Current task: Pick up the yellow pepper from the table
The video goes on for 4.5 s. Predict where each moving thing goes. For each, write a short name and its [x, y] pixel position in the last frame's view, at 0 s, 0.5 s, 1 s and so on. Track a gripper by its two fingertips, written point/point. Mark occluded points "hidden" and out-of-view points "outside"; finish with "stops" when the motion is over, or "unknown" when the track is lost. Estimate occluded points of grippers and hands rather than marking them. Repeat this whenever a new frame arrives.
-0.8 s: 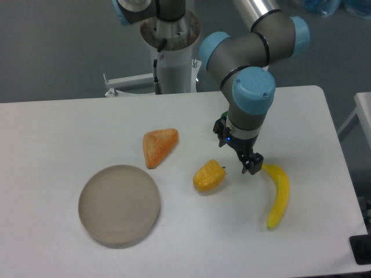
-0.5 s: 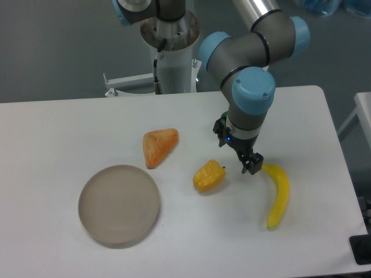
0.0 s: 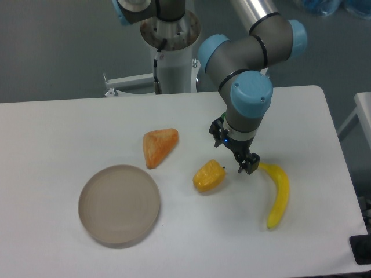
yellow pepper: [209, 176] [209, 176] [210, 177] [210, 179] [214, 177] [229, 165] [235, 161] stops
gripper: [241, 169]/[220, 146] [227, 175]/[203, 155] [221, 181]/[199, 161] [218, 183]/[198, 164] [220, 184]/[209, 174] [237, 167]/[226, 158] [245, 164]/[235, 156] stops

